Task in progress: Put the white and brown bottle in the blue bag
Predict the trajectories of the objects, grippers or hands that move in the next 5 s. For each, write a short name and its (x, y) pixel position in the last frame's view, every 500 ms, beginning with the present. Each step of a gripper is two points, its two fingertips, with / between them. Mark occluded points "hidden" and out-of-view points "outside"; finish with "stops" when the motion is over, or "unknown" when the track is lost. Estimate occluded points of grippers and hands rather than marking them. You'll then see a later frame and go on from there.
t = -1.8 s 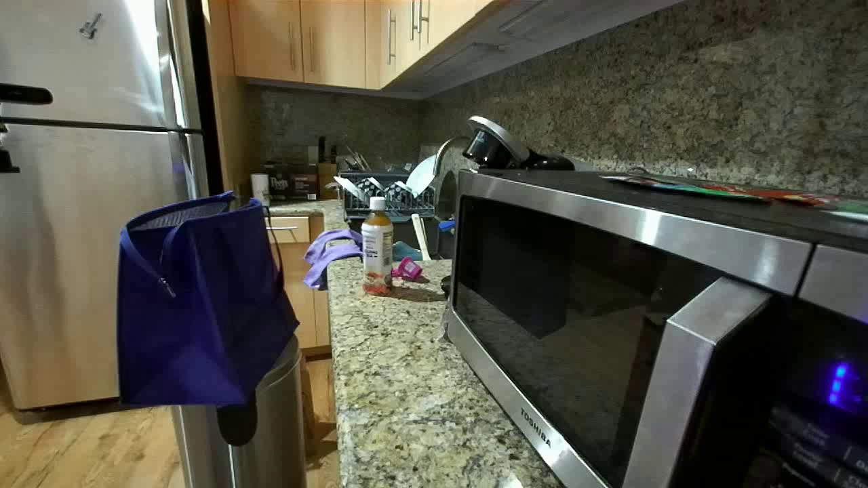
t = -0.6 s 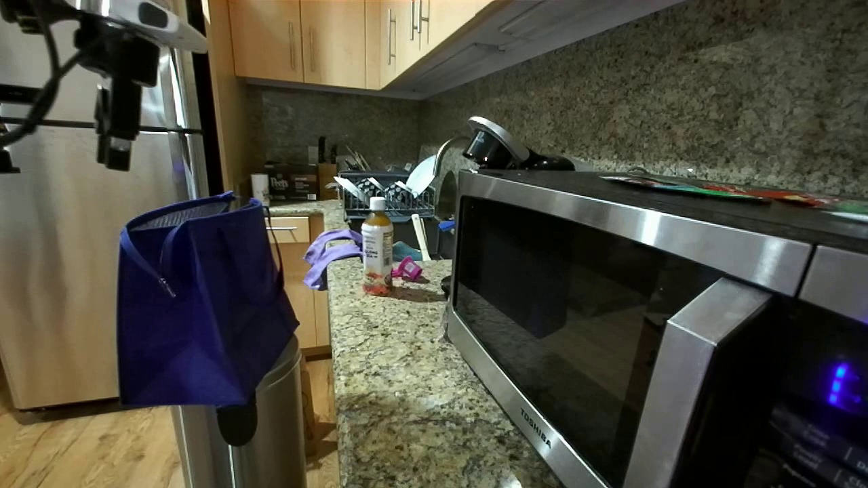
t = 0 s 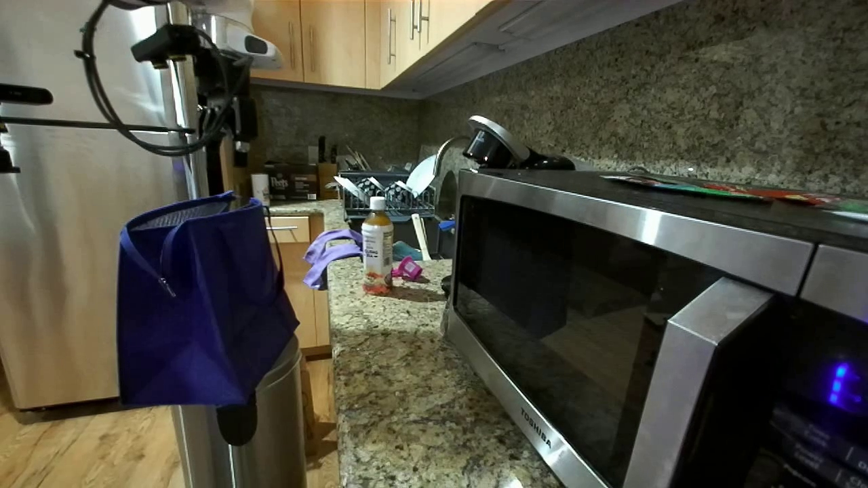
gripper: (237, 167)/(213, 169) (265, 162)/(241, 165) (285, 165)/(261, 166) (324, 184)/(301, 183) (354, 177)/(330, 177) (379, 177)/(356, 178) (382, 189)/(359, 189) (377, 205)/(355, 201) (380, 208)/(356, 203) (371, 213)/(358, 211) (368, 213)/(360, 212)

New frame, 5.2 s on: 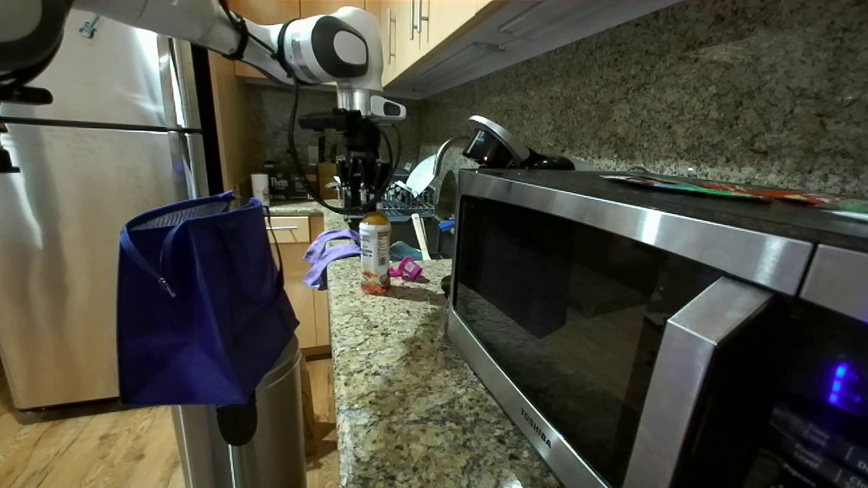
white and brown bottle: (374, 249) (374, 249) (374, 249) (374, 249) (374, 249) (374, 249) (374, 249) (374, 249) (374, 249) (373, 248) (352, 226)
gripper: (372, 212)/(358, 210) (382, 204)/(355, 200) (387, 211)/(361, 206) (383, 213)/(371, 211) (383, 212)/(372, 210) (390, 209)/(366, 205) (392, 205)/(365, 201) (393, 206)/(366, 202) (388, 212)/(371, 209) (382, 213)/(372, 211) (363, 190)/(352, 188)

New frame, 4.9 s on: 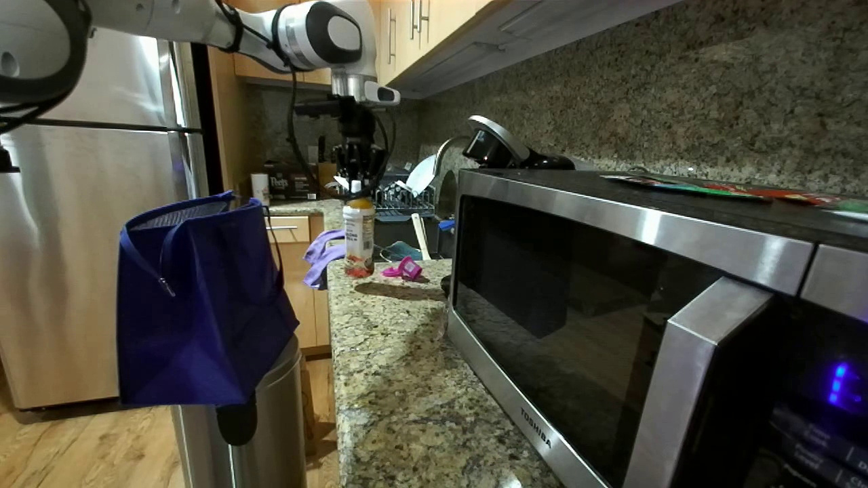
white and brown bottle: (358, 233) (314, 181) (263, 159) (219, 153) (196, 167) (201, 194) (213, 220) (224, 241) hidden hidden hidden
gripper: (367, 197)/(356, 195) (323, 142)/(312, 142) (270, 112)/(256, 112) (226, 110)/(209, 109) (210, 128)/(191, 125) (214, 157)/(196, 153) (232, 181)/(215, 177) (238, 207)/(221, 205) (240, 242)/(223, 241) (228, 271)/(211, 270) (206, 295)/(187, 294)

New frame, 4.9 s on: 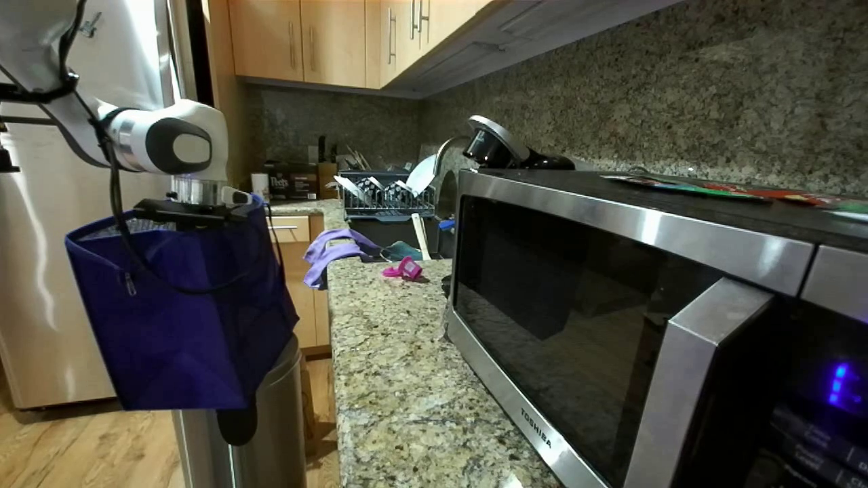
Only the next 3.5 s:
gripper: (208, 294)/(190, 293) (197, 288)/(178, 288) (196, 285)/(168, 285) (211, 264)/(163, 265) (218, 217)/(171, 219) (229, 159)/(186, 164) (265, 124)/(228, 131) (290, 129)/(260, 135)

